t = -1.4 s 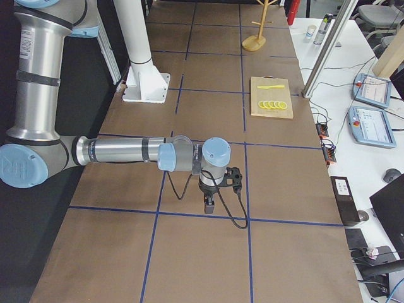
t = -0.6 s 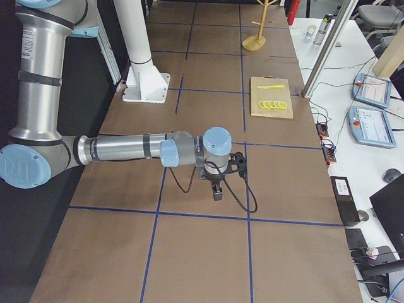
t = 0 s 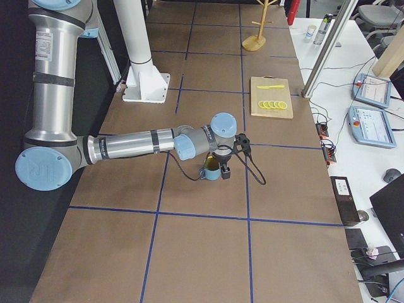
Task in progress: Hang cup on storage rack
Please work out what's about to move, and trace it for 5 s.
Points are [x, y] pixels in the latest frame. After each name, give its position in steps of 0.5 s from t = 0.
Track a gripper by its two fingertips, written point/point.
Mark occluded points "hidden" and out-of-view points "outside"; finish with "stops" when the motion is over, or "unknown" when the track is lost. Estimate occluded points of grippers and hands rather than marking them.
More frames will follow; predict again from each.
blue cup with yellow inside: [211, 170] [211, 170] [211, 170] [212, 168] [212, 165] [213, 162] [215, 136] [217, 109] [219, 88] [218, 86] [217, 83]
robot's right gripper: [218, 158]/[224, 176] [216, 159]/[221, 176] [211, 165]/[216, 181] [210, 168]/[215, 184] [213, 175]/[213, 177] [216, 165]/[216, 166] [222, 133]/[222, 134] [217, 105]/[217, 105] [214, 88]/[214, 89] [212, 83]/[211, 83] [212, 82]/[209, 83]

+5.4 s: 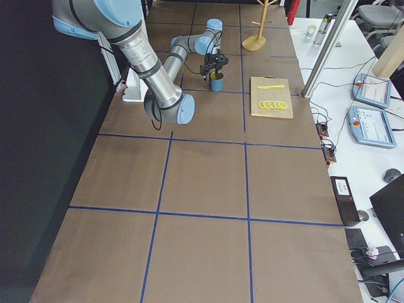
robot's left gripper: outside/[223, 1] outside/[223, 1] outside/[224, 1] outside/[224, 1] outside/[226, 0] outside [237, 2]/[231, 7] [234, 21]/[227, 25] [231, 41]/[222, 45] [219, 60]/[208, 65] [210, 72]/[199, 77]
robot's right gripper: [216, 77]/[206, 81] [229, 84]/[220, 92] [240, 118]/[239, 131] [236, 158]/[240, 176] [214, 187]/[218, 209] [210, 196]/[211, 218] stops

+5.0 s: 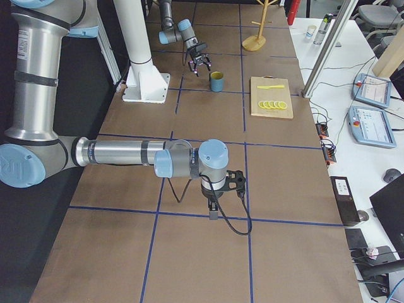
blue cup with yellow inside: [217, 81] [217, 81] [217, 81] [217, 81] [217, 81] [219, 80] [222, 76] [229, 68] [244, 52] [257, 37] [260, 28]
robot's left gripper: [210, 72]/[199, 77] [211, 74]/[201, 80] [217, 71]/[207, 77] [218, 74]/[208, 80] [217, 78]/[210, 82] [215, 80]/[213, 81] [215, 77]/[213, 78] [221, 71]/[220, 71] [234, 58]/[235, 57] [251, 36]/[253, 34] [262, 20]/[264, 17]

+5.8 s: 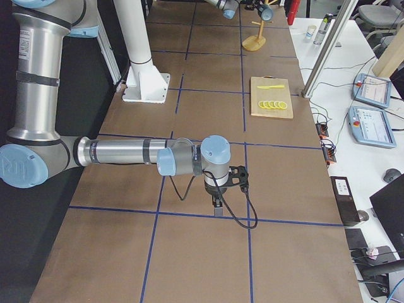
robot's left gripper: [260, 11]/[262, 8] [258, 10]/[260, 7] [258, 9]/[260, 6] [255, 11]/[257, 8] [255, 12]/[257, 9] [251, 15]/[259, 5] [249, 14]/[258, 3] [238, 15]/[246, 5] [235, 13]/[240, 5] [236, 12]/[237, 8] [238, 13]/[235, 13]

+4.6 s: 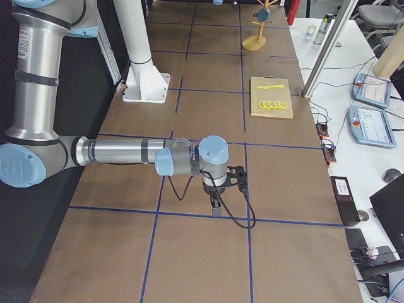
robot's left gripper: [236, 13]/[236, 9] [238, 12]/[236, 14] [239, 12]/[234, 16] [235, 11]/[232, 16] [235, 3]/[233, 9] outside/[227, 4] outside/[220, 2] outside stops

